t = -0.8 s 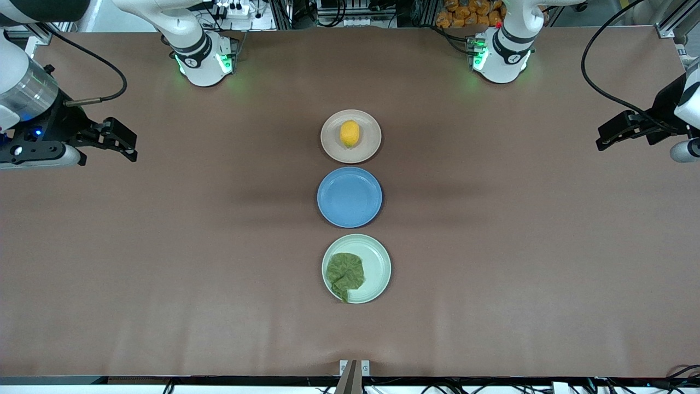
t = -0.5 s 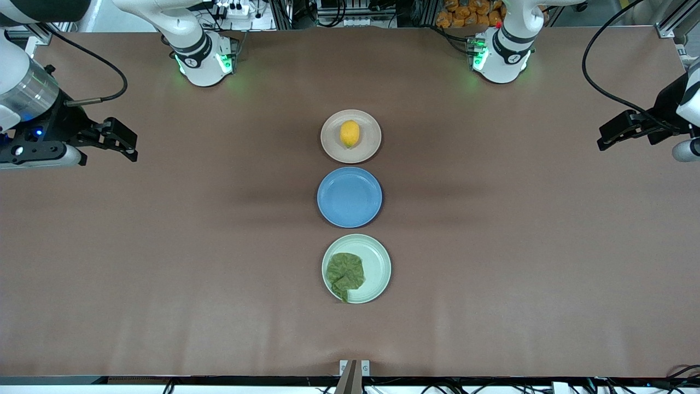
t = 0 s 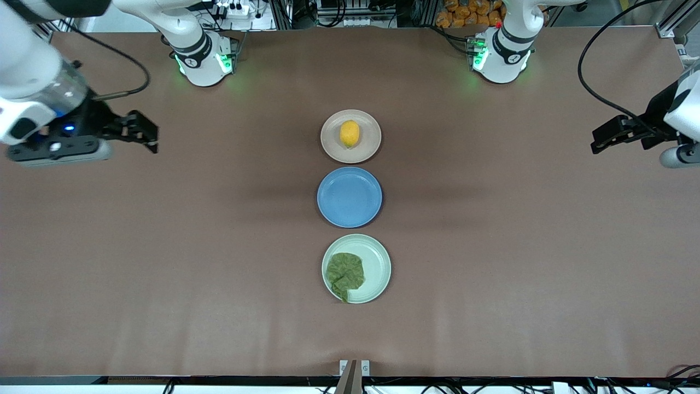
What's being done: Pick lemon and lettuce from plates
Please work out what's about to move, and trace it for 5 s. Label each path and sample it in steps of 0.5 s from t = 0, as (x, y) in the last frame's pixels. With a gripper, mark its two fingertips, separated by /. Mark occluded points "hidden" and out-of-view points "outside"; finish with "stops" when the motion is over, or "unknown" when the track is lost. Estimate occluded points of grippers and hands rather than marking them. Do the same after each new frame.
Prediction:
yellow lemon: (350, 134) (350, 134) (350, 134) (350, 134) (350, 134) (350, 134) (350, 134) (350, 134) (333, 145) (305, 165) (250, 193)
robot's left gripper: (594, 151)/(641, 146) (536, 190)/(580, 191) (463, 241)/(503, 248) (404, 266)/(441, 278) (363, 265)/(394, 280) (343, 260)/(371, 275) (339, 260)/(366, 276) (338, 257)/(363, 272) stops
robot's right gripper: (109, 155)/(155, 149) (213, 128)/(252, 119) (292, 122)/(326, 117) (322, 126)/(351, 123) (331, 131)/(358, 128) (336, 131)/(363, 129) (337, 133)/(361, 132) (342, 134)/(360, 133) (335, 134)/(355, 133) (296, 163)/(316, 161) (230, 202)/(251, 200)

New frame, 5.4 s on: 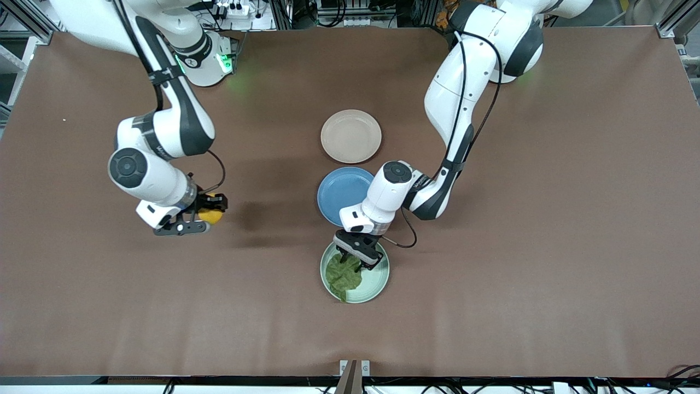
yellow lemon: (210, 213) (187, 219) (187, 219) (186, 217) (188, 216) (194, 216) stops
green lettuce leaf: (343, 275) (343, 277) (345, 276) (355, 269) (388, 266) (451, 254) (500, 230) (506, 221) stops
robot's left gripper: (341, 262)/(356, 271) (347, 267)/(348, 268) (350, 267)/(350, 267) (355, 264)/(355, 264) (390, 261)/(391, 261) (468, 243)/(469, 243) (514, 219)/(515, 219) (514, 211)/(515, 211) (513, 212)/(528, 210) (540, 213)/(578, 210) (566, 204)/(609, 200)
robot's right gripper: (202, 211)/(223, 209) (179, 218)/(200, 216) (178, 219)/(199, 217) (174, 219)/(194, 219) (180, 216)/(199, 215) (182, 215)/(204, 213) (165, 214)/(195, 212) (123, 202)/(159, 199) (84, 171)/(126, 167) (64, 159)/(110, 155) (44, 172)/(92, 168)

